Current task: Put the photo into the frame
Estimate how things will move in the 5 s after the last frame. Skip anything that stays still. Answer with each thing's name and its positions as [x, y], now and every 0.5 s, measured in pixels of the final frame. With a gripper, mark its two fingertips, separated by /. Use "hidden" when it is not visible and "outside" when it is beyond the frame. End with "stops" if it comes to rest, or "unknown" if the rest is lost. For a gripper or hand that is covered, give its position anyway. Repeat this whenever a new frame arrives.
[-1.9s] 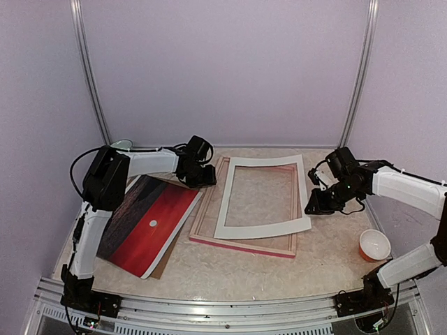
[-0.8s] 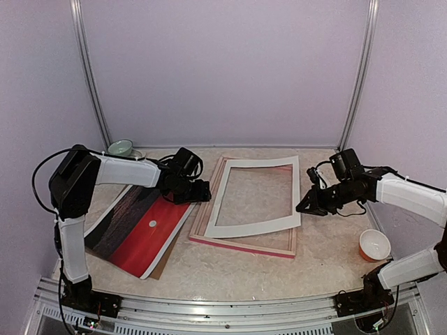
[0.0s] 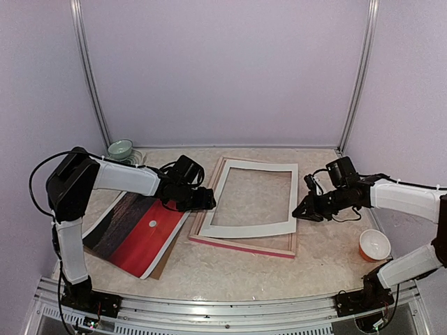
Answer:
robot's left gripper: [195, 207]/[215, 205] [195, 209]/[215, 206] [195, 209]/[215, 207] [195, 206]/[215, 204] [192, 207]/[213, 204] [192, 205]/[215, 203] [189, 214]/[213, 212] [189, 213]/[215, 212] [190, 214]/[215, 212] [188, 211]/[214, 210] [186, 187]/[210, 186]
robot's right gripper: [293, 214]/[296, 216] [288, 219]/[291, 220] [286, 216]/[290, 217] [288, 216]/[294, 217] [289, 211]/[304, 213] [293, 186]/[318, 186] [292, 169]/[316, 168] [296, 172]/[318, 170] [293, 174]/[315, 172] [291, 175]/[313, 174] [286, 168]/[309, 168]

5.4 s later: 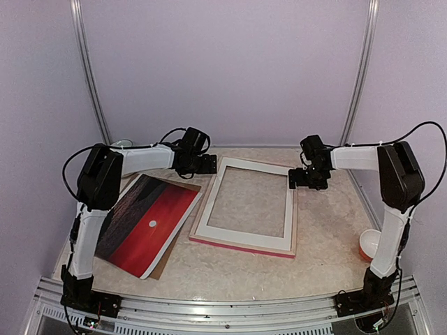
robot's left gripper: [192, 169]/[215, 168] [197, 171]/[220, 173] [199, 176]/[221, 178] [197, 174]/[220, 175] [199, 193]/[222, 192] [205, 204]/[228, 202] [210, 207]/[234, 205] [205, 200]/[229, 197] [169, 179]/[195, 174] [136, 209]/[162, 201] [127, 220]/[150, 210]
robot's right gripper: [290, 185]/[313, 186] [293, 189]/[316, 190] [293, 188]/[316, 189] [290, 188]/[312, 189] [286, 193]/[307, 196] [287, 197]/[307, 201] [282, 186]/[300, 192] [288, 173]/[308, 179] [287, 139]/[311, 143] [215, 178]/[237, 179] [179, 195]/[200, 202]

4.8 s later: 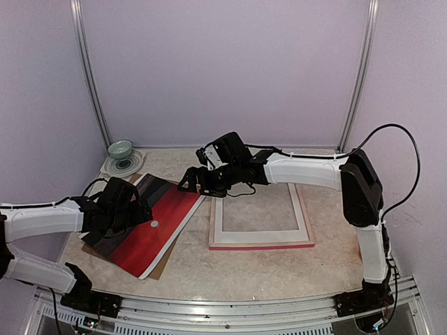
robot's left gripper: [126, 220]/[150, 210] [129, 222]/[148, 214] [134, 224]/[151, 216] [140, 227]/[153, 221] [144, 226]/[156, 221] [147, 225]/[158, 220] [146, 226]/[157, 221] [140, 217]/[157, 211] [141, 220]/[165, 216] [157, 223]/[185, 227] [161, 237]/[189, 247]
robot's right gripper: [180, 187]/[201, 192] [173, 193]/[194, 205] [178, 198]/[199, 212] [178, 196]/[198, 212] [177, 194]/[193, 212] [177, 196]/[188, 212] [180, 207]/[184, 212] [181, 210]/[181, 210] [182, 211]/[182, 212] [187, 214]/[187, 214] [189, 210]/[189, 210]

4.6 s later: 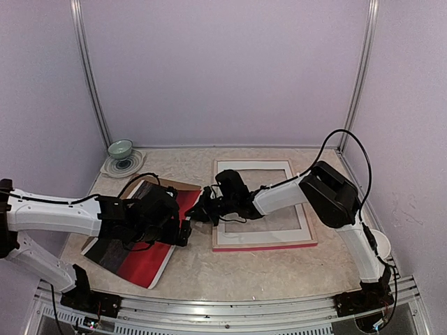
red sunset photo with white back: [145, 230] [149, 230] [151, 230] [152, 230] [151, 230] [153, 229] [157, 226] [162, 221] [168, 216] [178, 207] [194, 198]
robot's left gripper: [161, 226]/[190, 231] [162, 237]/[187, 246] [171, 237]/[187, 244] [176, 239]/[182, 242] [177, 238]/[178, 239] [179, 229]/[181, 230] [182, 220]/[183, 221] [187, 209]/[188, 210] [191, 200]/[192, 200] [193, 190]/[194, 190] [199, 178]/[200, 178]
robot's right gripper: [187, 214]/[187, 214] [189, 209]/[189, 209] [191, 210]/[191, 210] [191, 211]/[192, 211] [190, 209]/[196, 217] [194, 185]/[205, 202] [218, 174]/[232, 187] [244, 172]/[258, 181] [253, 169]/[266, 177] [259, 171]/[272, 179] [266, 171]/[278, 180]

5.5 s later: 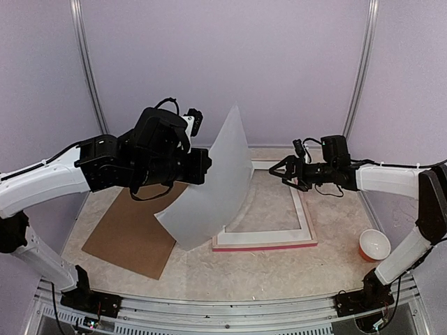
red sunset photo with white back: [213, 189] [218, 184] [215, 189] [207, 193] [207, 217] [207, 228] [210, 235] stops
robot's left gripper: [209, 163]/[210, 163] [216, 145]/[216, 145] [213, 151]/[213, 151] [199, 152]/[199, 152] [174, 191]/[175, 191] [164, 216]/[168, 215] [161, 235]/[169, 232] stops
robot's right gripper: [271, 171]/[283, 180] [275, 172]/[286, 182] [272, 180]/[276, 193] [262, 186]/[265, 200] [260, 182]/[266, 196] [257, 190]/[267, 203] [257, 203]/[270, 215] [251, 211]/[262, 221] [247, 212]/[255, 221] [245, 214]/[251, 222] [245, 218]/[246, 221]

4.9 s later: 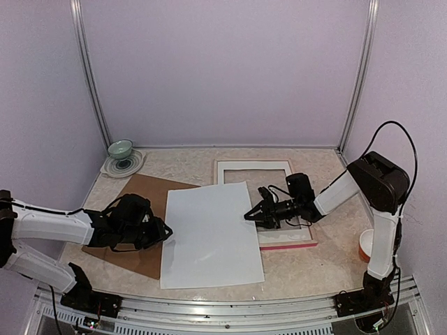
red sunset photo with white back: [211, 236] [210, 235] [213, 231] [221, 219] [228, 210] [233, 206] [237, 204] [242, 202] [247, 202] [253, 201] [259, 200]
robot's right gripper: [245, 218]/[247, 222] [245, 219]/[245, 220] [248, 214]/[248, 214] [255, 204]/[256, 204] [262, 195]/[263, 196] [266, 192]/[267, 193] [271, 194]/[272, 195] [275, 196]/[276, 196] [281, 196]/[282, 196] [287, 194]/[288, 194] [291, 193]/[292, 193]

